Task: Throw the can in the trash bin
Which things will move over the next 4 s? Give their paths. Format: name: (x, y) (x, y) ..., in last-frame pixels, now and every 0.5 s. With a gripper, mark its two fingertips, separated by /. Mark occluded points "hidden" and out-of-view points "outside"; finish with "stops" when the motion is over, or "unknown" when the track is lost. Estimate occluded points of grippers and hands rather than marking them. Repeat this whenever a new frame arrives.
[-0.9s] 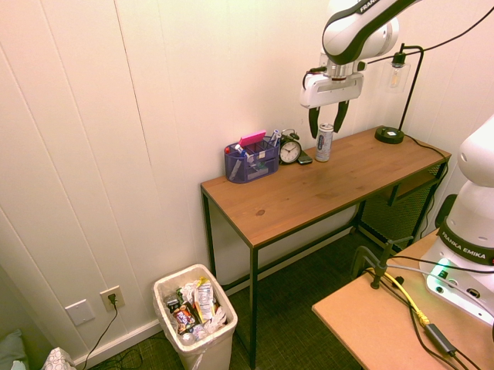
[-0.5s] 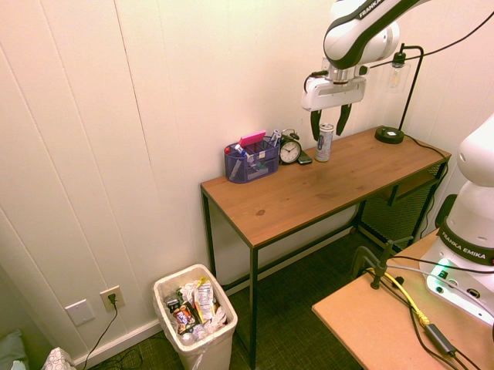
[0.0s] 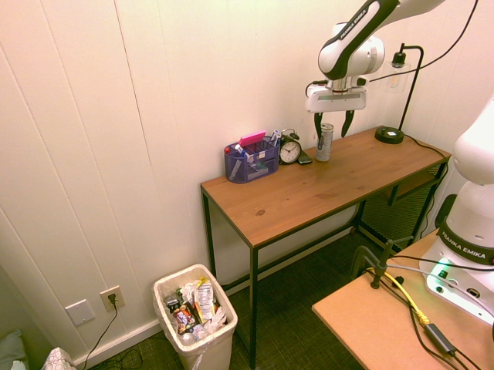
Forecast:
silver drink can: (324, 143) (324, 143) (324, 142) (325, 142) (325, 142) (330, 140) (283, 127) (235, 133) (200, 161)
robot gripper: (320, 140)/(343, 138) (315, 134)/(338, 133) (316, 134)/(336, 133) (318, 134)/(335, 134) (320, 134)/(334, 134) (325, 132)/(341, 132) (277, 120)/(295, 117) (228, 125)/(246, 120) (191, 154)/(210, 147)

